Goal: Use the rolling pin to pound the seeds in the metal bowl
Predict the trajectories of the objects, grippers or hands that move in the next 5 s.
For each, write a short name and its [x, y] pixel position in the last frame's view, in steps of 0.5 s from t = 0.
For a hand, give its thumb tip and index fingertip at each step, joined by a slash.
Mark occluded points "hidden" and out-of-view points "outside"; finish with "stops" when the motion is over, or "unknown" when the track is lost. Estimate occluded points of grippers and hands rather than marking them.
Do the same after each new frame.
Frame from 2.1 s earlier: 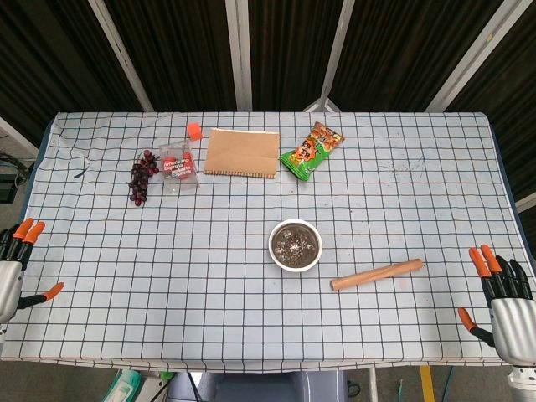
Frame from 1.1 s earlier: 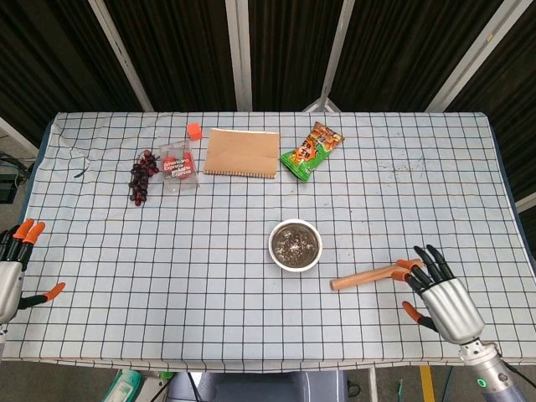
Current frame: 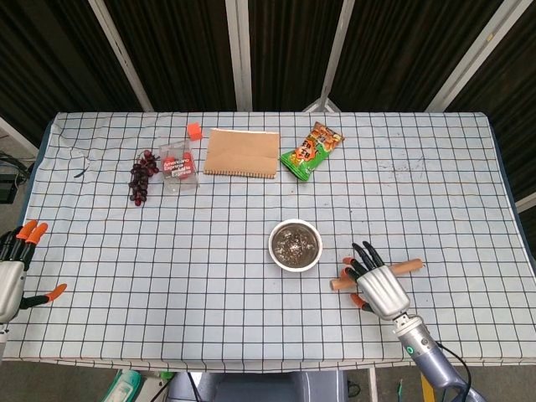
wooden rolling pin: [377, 275] [377, 275] [376, 274] [377, 275] [379, 279] [379, 279] [375, 268] [374, 253] [378, 230] [355, 218] [326, 218]
right robot hand: [351, 295]/[343, 276] [345, 294]/[337, 276] [344, 293]/[336, 276] [343, 293]/[336, 278] [343, 293]/[338, 281] [344, 288]/[340, 276] [346, 276]/[344, 262] [351, 256]/[352, 239] [366, 224]/[372, 207] [353, 209]/[362, 194] [329, 209]/[339, 194]

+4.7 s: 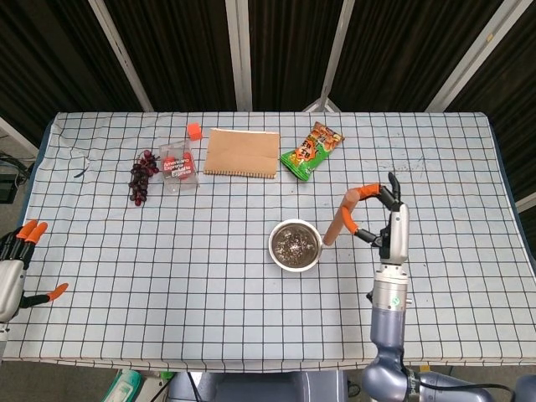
wooden rolling pin: [341, 217] [316, 219] [307, 223] [300, 228] [301, 226] [302, 224] [301, 228] [311, 219] [360, 227] [410, 247] [424, 260]
right robot hand: [343, 208]/[353, 193] [319, 209]/[329, 194] [309, 214]/[319, 200] [301, 218]/[311, 205] [301, 217]/[310, 203] [302, 215]/[312, 201] [300, 219]/[309, 206] [310, 213]/[319, 198] [350, 224]/[357, 208] [386, 250]/[388, 235] [394, 270]/[392, 257]

